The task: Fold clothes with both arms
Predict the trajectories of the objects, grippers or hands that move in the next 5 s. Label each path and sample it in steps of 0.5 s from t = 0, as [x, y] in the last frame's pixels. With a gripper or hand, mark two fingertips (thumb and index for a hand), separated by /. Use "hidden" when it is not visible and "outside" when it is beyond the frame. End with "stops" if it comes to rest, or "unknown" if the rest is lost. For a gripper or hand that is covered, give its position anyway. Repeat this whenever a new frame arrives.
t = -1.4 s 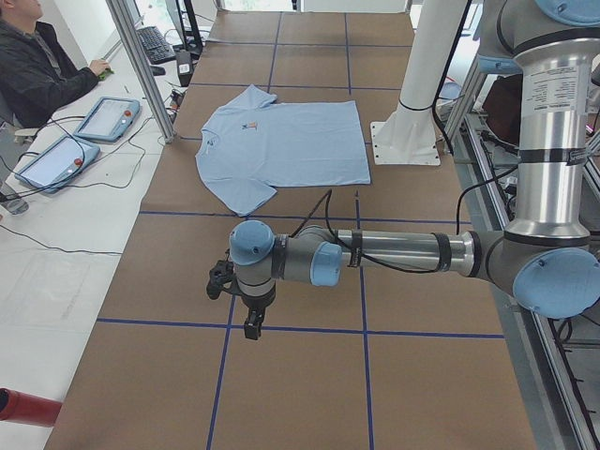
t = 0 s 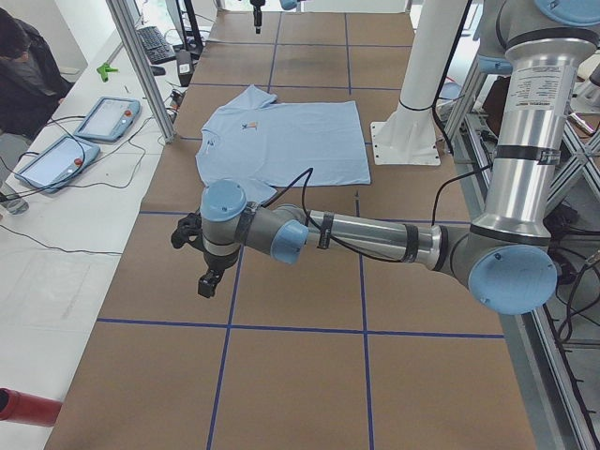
robot's left gripper: [210, 294]/[228, 267] [204, 298]/[223, 271] [203, 297]/[221, 269] [201, 296]/[221, 268] [200, 294]/[220, 267] [198, 292]/[218, 265] [197, 291]/[217, 264] [195, 289]/[216, 263] [192, 285]/[211, 258] [201, 251]/[211, 224] [228, 216]/[230, 193]
robot's right gripper: [257, 41]/[255, 35] [255, 76]/[252, 68] [252, 88]/[250, 79] [254, 93]/[252, 83] [253, 92]/[252, 88] [250, 90]/[250, 90] [253, 104]/[253, 104] [231, 116]/[231, 116] [229, 121]/[229, 114] [241, 110]/[243, 98] [258, 73]/[260, 63]

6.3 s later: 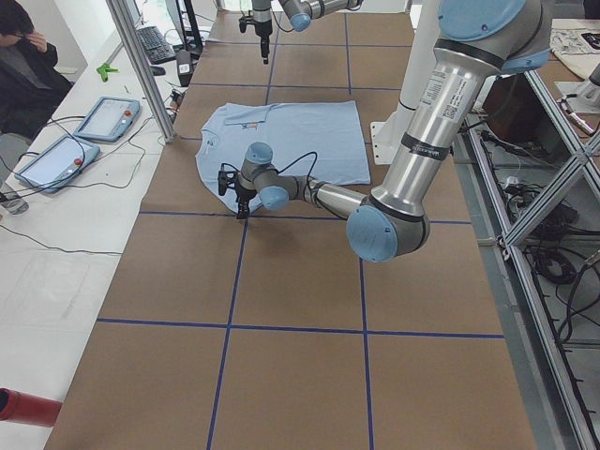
human hand on the left: [30, 37]/[25, 35] [21, 31]/[18, 25] outside outside outside outside outside [31, 138]/[35, 140] outside outside outside
robot's left gripper: [239, 218]/[239, 202] [239, 216]/[239, 207] [239, 205]/[239, 204] [239, 171]/[239, 170] [235, 153]/[234, 152] [236, 155]/[233, 140] [255, 167]/[254, 148] [283, 176]/[283, 155] [290, 176]/[289, 154] stops
robot's right gripper: [267, 65]/[268, 55] [267, 65]/[268, 56] [267, 65]/[268, 56] [268, 64]/[269, 55] [269, 65]/[270, 55] [269, 65]/[270, 56] [286, 71]/[287, 63] [326, 83]/[326, 74] [350, 104]/[350, 94] [353, 109]/[352, 100] [352, 107]/[352, 105]

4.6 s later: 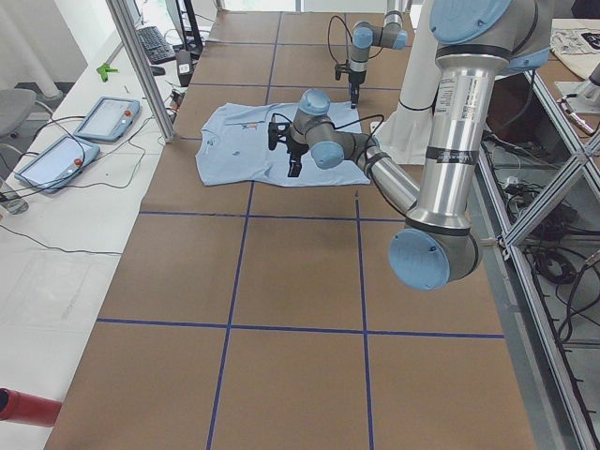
robot's left gripper: [290, 176]/[289, 154] [289, 177]/[289, 155] [301, 176]/[299, 155] [346, 177]/[338, 158] [368, 185]/[358, 169] [376, 188]/[366, 172] [376, 192]/[366, 177] [373, 192]/[364, 178] [370, 188]/[365, 181] [368, 181]/[367, 179] [368, 175]/[367, 175]
robot's right gripper: [353, 109]/[352, 103] [352, 106]/[352, 106] [350, 104]/[350, 104] [348, 97]/[348, 97] [347, 97]/[347, 97] [347, 97]/[347, 97] stops

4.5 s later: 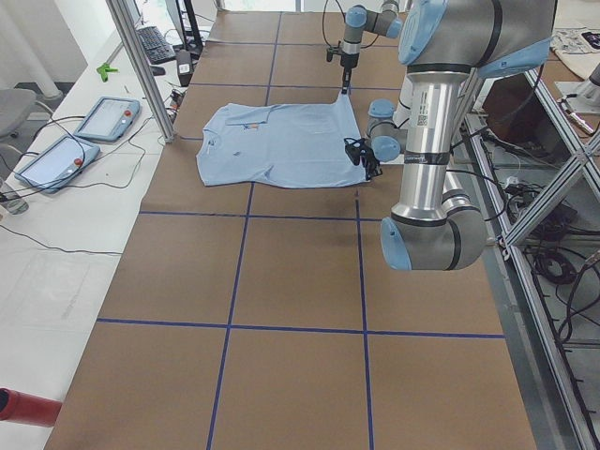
light blue t-shirt: [283, 144] [294, 140] [304, 136] [309, 134] [298, 136] [287, 138] [280, 139] [277, 139] stops
robot's left gripper: [368, 181]/[367, 179] [368, 175]/[367, 175] [375, 160]/[375, 160] [400, 149]/[400, 148] [375, 147]/[375, 147] [327, 147]/[327, 147] [276, 153]/[276, 153] [245, 162]/[245, 162] [237, 169]/[237, 169] [235, 177]/[235, 177] [234, 174]/[234, 173]
robot's right gripper: [344, 94]/[344, 94] [344, 93]/[344, 93] [356, 84]/[356, 84] [372, 74]/[372, 74] [342, 77]/[342, 77] [298, 72]/[298, 72] [267, 74]/[267, 74] [248, 81]/[249, 81] [242, 87]/[242, 87] stops

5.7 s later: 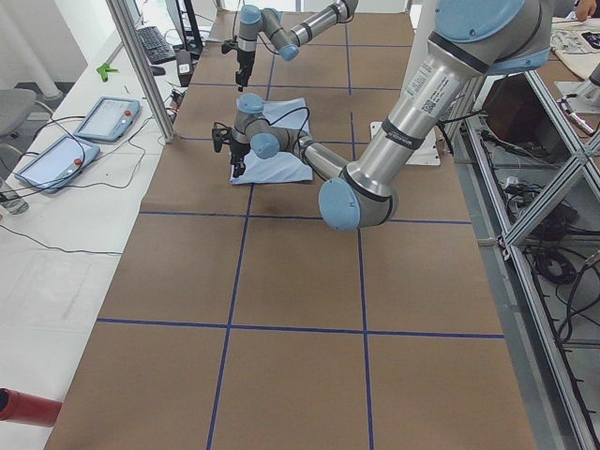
light blue t-shirt: [272, 141] [272, 141] [272, 141] [272, 141] [272, 141] [273, 140] [287, 133] [302, 126] [313, 122] [321, 120] [323, 120]
human hand on the right: [577, 15]/[580, 21] [576, 17]/[579, 22] outside outside outside [555, 21]/[558, 27] outside outside outside [568, 17]/[572, 23] [573, 20]/[577, 27]
robot's left gripper: [236, 177]/[233, 164] [239, 166]/[236, 147] [241, 158]/[238, 139] [242, 156]/[239, 137] [242, 156]/[239, 137] [243, 156]/[239, 137] [243, 156]/[240, 137] [244, 156]/[241, 137] [250, 157]/[246, 138] [272, 154]/[267, 135] [319, 158]/[308, 143]
robot's right gripper: [241, 92]/[245, 88] [260, 92]/[265, 86] [289, 100]/[292, 93] [297, 105]/[299, 98] [299, 106]/[300, 101] [301, 105]/[302, 104] [306, 100]/[306, 100] [339, 90]/[339, 89] [375, 93]/[374, 93] [371, 93]/[368, 89] [342, 84]/[341, 80]

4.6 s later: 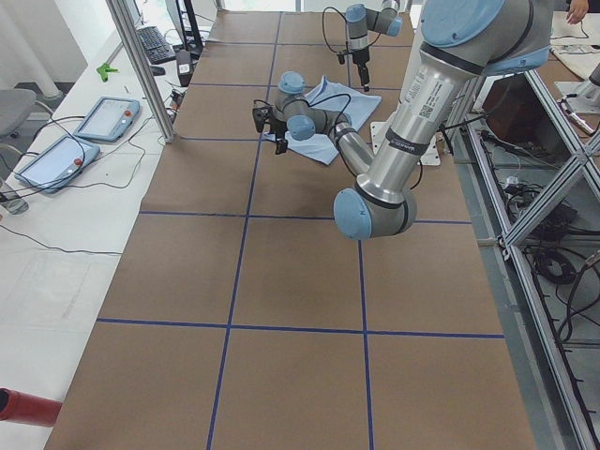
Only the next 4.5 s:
light blue t-shirt: [323, 120] [323, 120] [323, 120] [323, 120] [323, 120] [320, 122] [311, 127] [301, 131] [292, 134] [282, 138]
human hand on the right: [568, 17]/[572, 23] [575, 22]/[579, 28] [581, 27]/[586, 33] [588, 32]/[592, 38] outside outside outside outside outside outside
robot's left gripper: [284, 155]/[278, 136] [327, 160]/[315, 145] [332, 168]/[320, 155] [330, 168]/[323, 160] [327, 164]/[326, 163] [321, 163]/[320, 163] [286, 164]/[286, 164] [250, 160]/[250, 160] [226, 158]/[226, 158] [216, 157]/[216, 156]
robot's right gripper: [362, 91]/[359, 85] [338, 83]/[337, 78] [334, 84]/[333, 80] [332, 84]/[332, 79] [332, 83]/[332, 79] stops

